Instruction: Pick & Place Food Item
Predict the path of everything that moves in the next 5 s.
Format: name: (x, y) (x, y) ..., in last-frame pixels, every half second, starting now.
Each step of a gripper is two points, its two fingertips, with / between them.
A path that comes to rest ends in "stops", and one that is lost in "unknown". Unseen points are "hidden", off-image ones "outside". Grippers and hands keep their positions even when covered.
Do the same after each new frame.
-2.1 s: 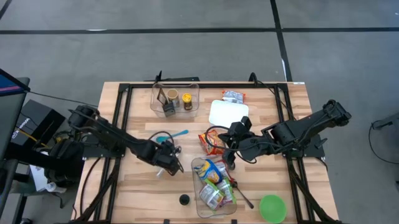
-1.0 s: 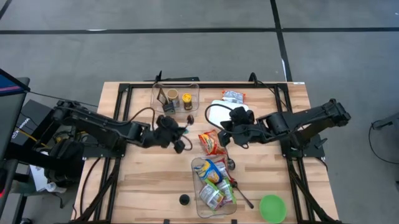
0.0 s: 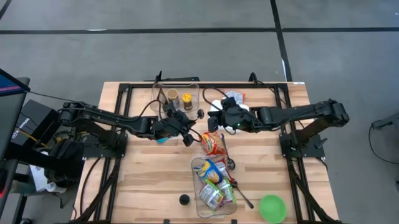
metal spoon: (191, 125) (190, 126) (190, 126) (190, 127) (190, 127) (190, 127) (200, 125) (214, 119) (229, 111) (233, 111) (230, 113)
robot's left gripper: (195, 122)/(195, 122) (194, 122)/(194, 123) (192, 123)/(192, 123) (191, 123)/(192, 124) (191, 123)/(192, 124) (192, 124)/(192, 125) (188, 122)/(190, 129) stops
robot's right gripper: (208, 113)/(208, 113) (207, 114)/(207, 114) (204, 115)/(208, 114) (200, 119)/(203, 118) (200, 118)/(202, 118) (201, 118)/(201, 118) (209, 119)/(209, 119) (226, 109)/(226, 109) (245, 101)/(245, 101) (241, 102)/(241, 102) (240, 105)/(240, 105)

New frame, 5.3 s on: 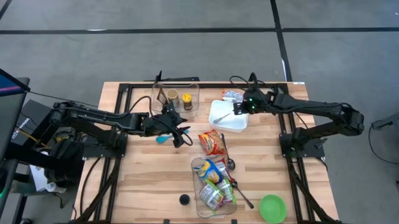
robot's left gripper: (188, 121)/(190, 126) (188, 121)/(190, 126) (188, 120)/(190, 126) (188, 120)/(190, 126) (188, 120)/(190, 126) (188, 121)/(190, 126) (188, 121)/(190, 126) (186, 124)/(189, 129) (166, 141)/(170, 145) (161, 139)/(164, 143) (171, 131)/(173, 136)
robot's right gripper: (239, 107)/(239, 107) (240, 107)/(240, 107) (240, 110)/(240, 110) (240, 111)/(241, 111) (239, 111)/(242, 111) (236, 99)/(238, 99) (239, 100)/(239, 99) (237, 124)/(237, 124) (242, 130)/(242, 130) (238, 135)/(238, 135) (236, 134)/(236, 134)

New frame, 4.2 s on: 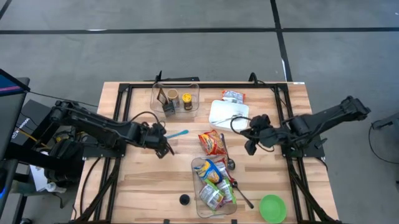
robot's left gripper: (160, 137)/(163, 142) (167, 134)/(170, 138) (172, 133)/(174, 138) (170, 131)/(172, 136) (170, 128)/(173, 134) (169, 129)/(172, 135) (169, 133)/(171, 139) (169, 132)/(171, 138) (168, 133)/(170, 139) (170, 135)/(171, 137) (173, 134)/(173, 135)

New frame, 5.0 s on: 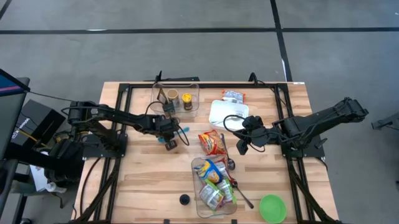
teal plastic spoon: (173, 135) (175, 135) (180, 129) (187, 118) (194, 116) (206, 118) (214, 118) (214, 118) (214, 119) stops
robot's left gripper: (173, 134)/(173, 135) (173, 133)/(173, 134) (177, 130)/(178, 130) (187, 116)/(187, 117) (193, 114)/(193, 115) (205, 118)/(206, 119) (213, 119)/(213, 120) (213, 119)/(213, 120) (213, 120)/(213, 120) (213, 121)/(213, 121) (211, 123)/(211, 124)
robot's right gripper: (233, 133)/(233, 133) (233, 133)/(233, 133) (233, 133)/(233, 133) (233, 133)/(233, 133) (233, 129)/(233, 129) (227, 116)/(227, 116) (226, 114)/(227, 114) (225, 111)/(229, 110) (225, 105)/(229, 105) (223, 109)/(227, 109) (216, 114)/(219, 114)

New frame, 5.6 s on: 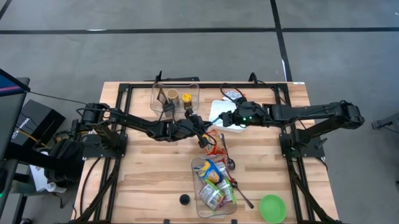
teal plastic spoon: (212, 123) (212, 123) (219, 119) (229, 115) (238, 111) (232, 114) (229, 118) (224, 120) stops
robot's left gripper: (211, 123)/(211, 124) (211, 123)/(211, 124) (209, 121)/(212, 126) (202, 116)/(206, 123) stops
robot's right gripper: (219, 116)/(222, 115) (220, 116)/(220, 116) (222, 116)/(222, 116) (239, 104)/(239, 104) (245, 105)/(245, 105) (239, 108)/(239, 108) (234, 113)/(235, 113) (232, 113)/(232, 113) (232, 114)/(234, 114) (234, 113)/(237, 114) (240, 111)/(243, 112)

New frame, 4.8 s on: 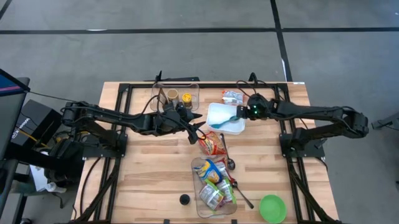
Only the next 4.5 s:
robot's left gripper: (202, 116)/(205, 122) (202, 116)/(205, 122) (202, 116)/(205, 122) (199, 126)/(202, 132) (190, 137)/(194, 139) (191, 140)/(196, 141) (195, 139)/(200, 140) (196, 140)/(203, 141) (197, 141)/(203, 141) (200, 141)/(202, 141)
robot's right gripper: (239, 114)/(242, 114) (242, 107)/(244, 107) (243, 112)/(244, 111) (243, 125)/(243, 125) stops

